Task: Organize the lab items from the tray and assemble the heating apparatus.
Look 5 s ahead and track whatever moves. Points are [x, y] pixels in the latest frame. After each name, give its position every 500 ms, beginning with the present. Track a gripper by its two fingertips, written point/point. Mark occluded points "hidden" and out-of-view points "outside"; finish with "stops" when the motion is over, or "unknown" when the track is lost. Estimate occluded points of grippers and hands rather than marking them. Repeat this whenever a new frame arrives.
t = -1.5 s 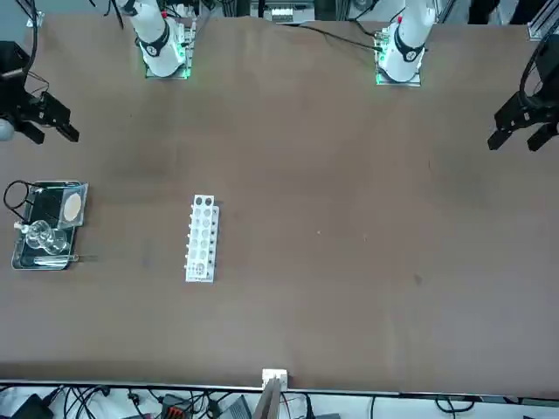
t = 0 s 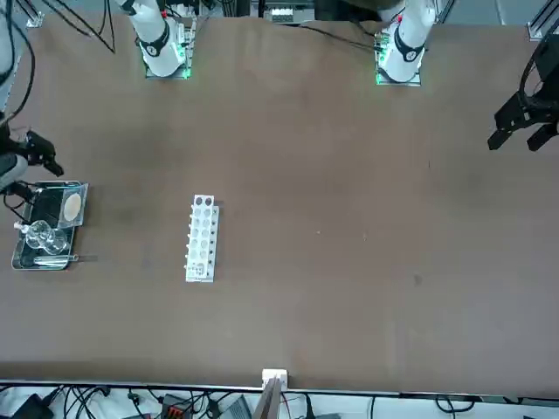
left gripper: [61, 174]/[31, 197] [50, 192]/[33, 228] [61, 205]/[46, 240] [64, 216]/[53, 249] [65, 225]/[57, 258] [69, 230]/[62, 262] [67, 233]/[61, 263] [66, 235]/[61, 264] [69, 238]/[66, 265] [74, 240]/[70, 266] [77, 242]/[72, 267]

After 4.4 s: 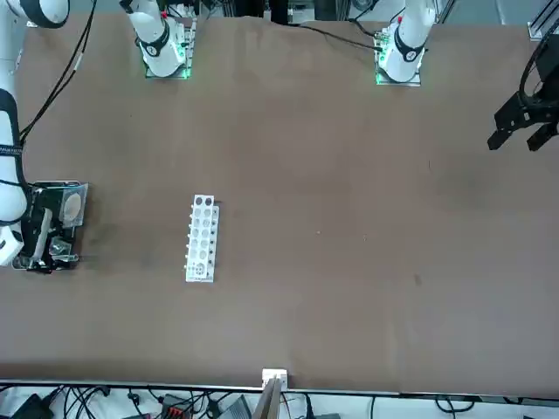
clear glass test tube: [56, 259] [56, 259] [56, 259] [56, 259] [56, 259] [56, 259] [57, 259] [59, 261] [56, 259] [58, 256] [77, 255]
left gripper: [73, 240]/[70, 266] [76, 242]/[72, 267] [78, 243]/[74, 267] [80, 245]/[75, 267] [81, 247]/[77, 267] [81, 250]/[78, 266] [81, 253]/[79, 264] [80, 257]/[77, 270] [75, 255]/[73, 269] [75, 253]/[74, 267] [92, 250]/[89, 265]

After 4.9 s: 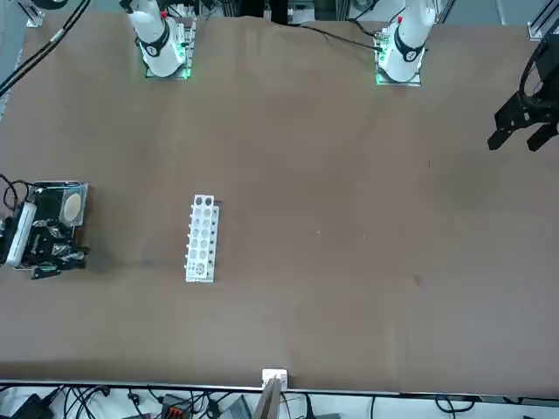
clear glass test tube: [73, 255] [90, 256] [109, 262] [132, 267] [151, 267] [166, 266] [180, 269] [186, 271] stops
left gripper: [88, 251]/[86, 264] [103, 250]/[98, 267] [116, 254]/[112, 271] [136, 258]/[133, 276] [155, 258]/[153, 276] [170, 257]/[168, 275] [183, 261]/[181, 279] [188, 263]/[186, 280] [190, 264]/[188, 281] stops

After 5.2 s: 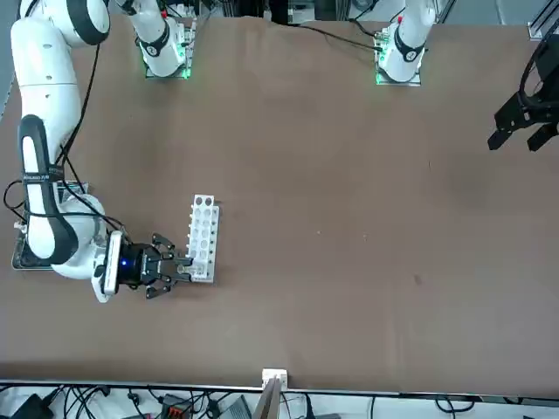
left gripper: [193, 261]/[191, 278] [194, 260]/[193, 278] [196, 259]/[194, 277] [197, 259]/[195, 275] [198, 258]/[196, 275] [198, 253]/[195, 279] [184, 247]/[180, 284] [158, 245]/[153, 284] [124, 231]/[116, 271] [88, 213]/[76, 253] [52, 196]/[35, 235]

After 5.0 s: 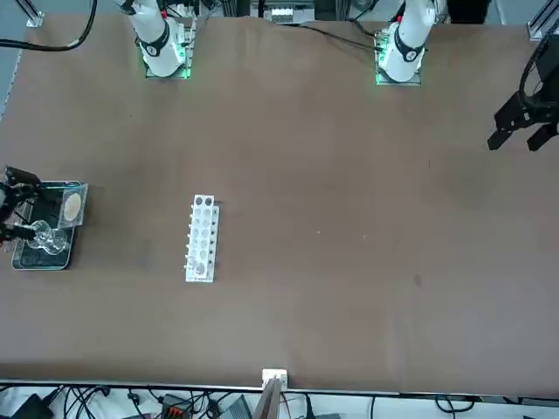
left gripper: [52, 196]/[35, 235] [42, 190]/[20, 219] [37, 191]/[5, 207] [20, 203]/[0, 214] [21, 217]/[3, 225] [31, 224]/[14, 230] [35, 225]/[19, 233] [41, 226]/[26, 234] [42, 226]/[28, 234] stops

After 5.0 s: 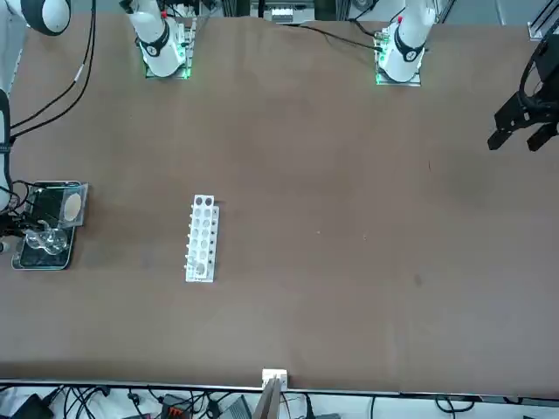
glass alcohol lamp: [43, 237] [43, 237] [40, 238] [31, 240] [36, 242] [80, 230] [102, 223] [116, 217] [130, 211] stops
left gripper: [45, 227]/[31, 234] [43, 227]/[31, 234] [39, 229]/[29, 236] [33, 233]/[23, 240] [37, 236]/[28, 242] [81, 226]/[73, 232] [104, 218]/[96, 223] [119, 211]/[111, 216] [134, 204]/[126, 209] [132, 201]/[125, 207] [123, 199]/[119, 205]

